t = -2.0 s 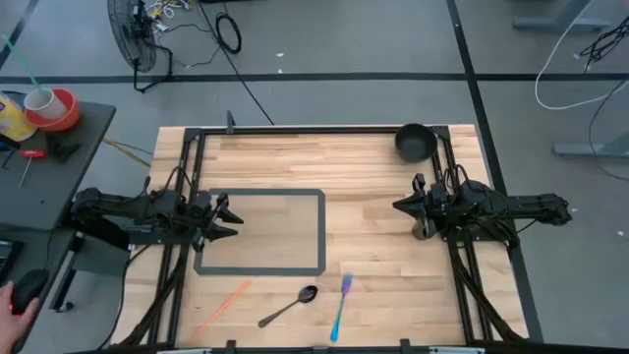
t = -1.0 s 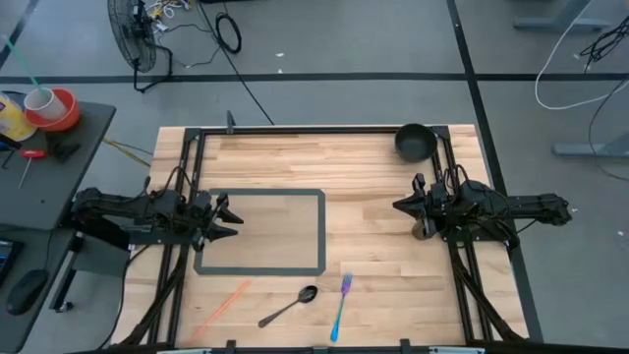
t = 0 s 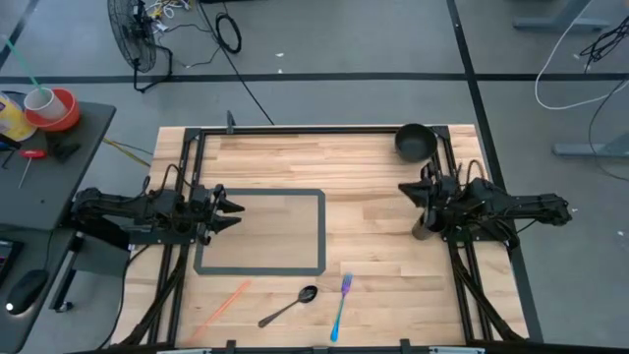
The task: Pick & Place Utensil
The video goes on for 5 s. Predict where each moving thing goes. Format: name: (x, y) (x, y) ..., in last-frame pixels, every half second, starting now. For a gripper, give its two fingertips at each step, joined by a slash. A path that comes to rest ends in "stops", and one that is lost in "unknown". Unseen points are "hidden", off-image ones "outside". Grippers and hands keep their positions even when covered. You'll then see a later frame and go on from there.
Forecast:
black bowl: (416, 143) (416, 143) (416, 143) (416, 143) (416, 143) (416, 143) (416, 143) (416, 143) (411, 144) (403, 146) (395, 148)
robot's right gripper: (399, 185)/(399, 184) (432, 149)/(432, 149) (435, 133)/(437, 131) (418, 130)/(430, 124) (394, 138)/(406, 132) (395, 144)/(407, 140) (392, 149)/(403, 145) (394, 150)/(399, 148) (395, 149)/(397, 148) (394, 150)/(395, 150) (388, 158)/(389, 158)

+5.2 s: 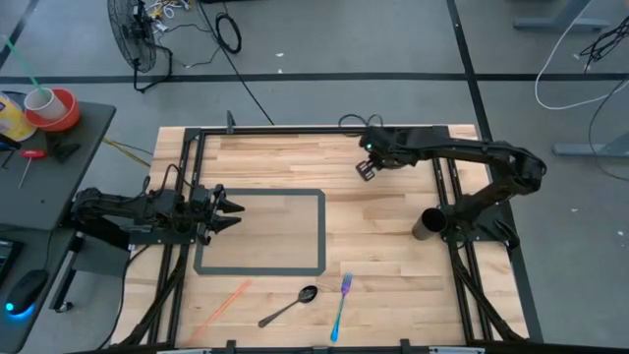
black bowl: (392, 148) (338, 175) (303, 204) (295, 220) (290, 226) stops
robot's left gripper: (244, 209)/(241, 219) (244, 209)/(241, 219) (244, 209)/(241, 219) (244, 209)/(241, 219) (244, 209)/(241, 219) (243, 212)/(239, 221) (245, 219)/(240, 229) (279, 233)/(276, 245) (293, 244)/(291, 260) (296, 247)/(295, 258) (296, 252)/(296, 252)
robot's right gripper: (372, 160)/(372, 159) (323, 195)/(323, 194) (310, 236)/(310, 235) (304, 246)/(304, 246) (302, 249)/(301, 248) (303, 252)/(301, 247) (317, 249)/(314, 239) (326, 226)/(325, 216) (323, 227)/(322, 217) stops

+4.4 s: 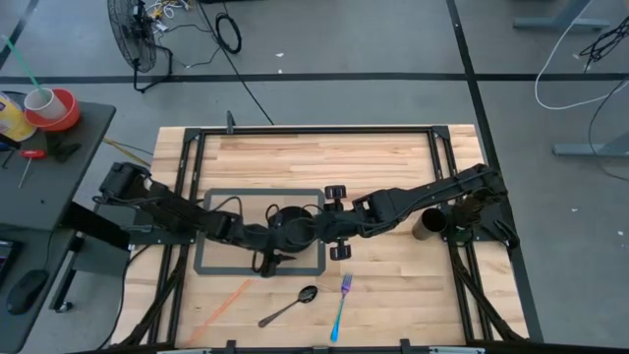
black bowl: (292, 229) (292, 227) (286, 225) (264, 219) (256, 220) stops
robot's left gripper: (297, 246)/(295, 259) (295, 252)/(295, 253) (291, 248)/(291, 249) (266, 242)/(266, 242) (263, 242)/(263, 243) (266, 245)/(266, 247) (266, 243)/(267, 251) (282, 237)/(283, 251) (285, 235)/(285, 249) (287, 230)/(287, 244) (288, 227)/(288, 240)
robot's right gripper: (320, 227)/(319, 217) (319, 227)/(318, 217) (319, 227)/(318, 217) (315, 221)/(315, 211) (311, 221)/(310, 211) (310, 222)/(310, 212) (310, 222)/(310, 208) (331, 229)/(333, 206) (382, 226)/(394, 201) (417, 224)/(437, 208) (413, 229)/(433, 213)

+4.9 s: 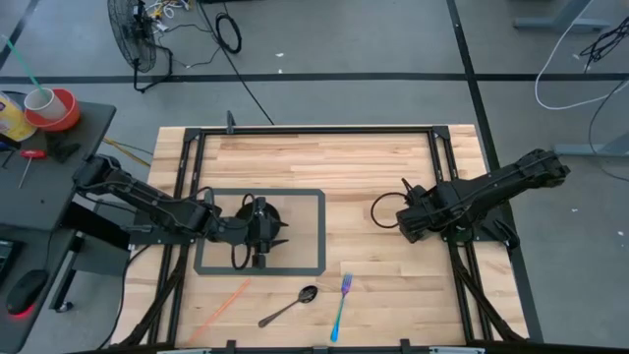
robot's left gripper: (288, 226)/(288, 240) (288, 229)/(288, 242) (288, 229)/(288, 242) (288, 229)/(288, 242) (288, 229)/(288, 242) (288, 229)/(288, 242) (288, 229)/(288, 242) (275, 236)/(274, 250) stops
robot's right gripper: (414, 228)/(435, 213) (409, 234)/(429, 217) (419, 255)/(444, 245) (420, 243)/(446, 238) (415, 225)/(440, 221) (410, 219)/(431, 215) (379, 209)/(395, 201) (316, 190)/(328, 175) (296, 197)/(305, 181) stops

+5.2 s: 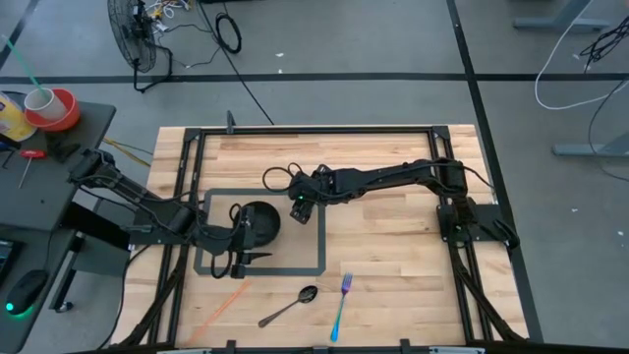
robot's right gripper: (296, 203)/(307, 184) (295, 206)/(308, 186) (301, 212)/(312, 191) (300, 212)/(311, 191) (299, 210)/(310, 188) (302, 211)/(313, 189) (306, 213)/(316, 192) (311, 216)/(321, 194) (334, 248)/(335, 223) (340, 301)/(324, 284) (344, 307)/(332, 298)

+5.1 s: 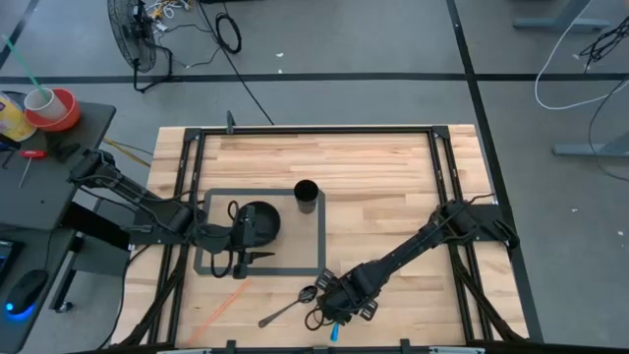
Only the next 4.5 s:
iridescent fork: (341, 307) (341, 307) (331, 291) (316, 268) (294, 221) (289, 207) (289, 205) (283, 204) (272, 203) (250, 199)
robot's left gripper: (276, 240)/(274, 254) (276, 240)/(275, 254) (278, 236)/(277, 250) (277, 212)/(279, 225) (258, 196)/(259, 202) (262, 189)/(265, 194) (270, 181)/(274, 186) (273, 183)/(274, 184) (261, 181)/(261, 181) (242, 176)/(242, 177)
robot's right gripper: (345, 305)/(334, 296) (345, 301)/(341, 299) (343, 300)/(342, 299) (319, 262)/(319, 262) (297, 225)/(297, 225) (294, 209)/(294, 209) (292, 209)/(292, 208) (292, 209)/(292, 208) (284, 221)/(287, 214) (276, 221)/(281, 210)

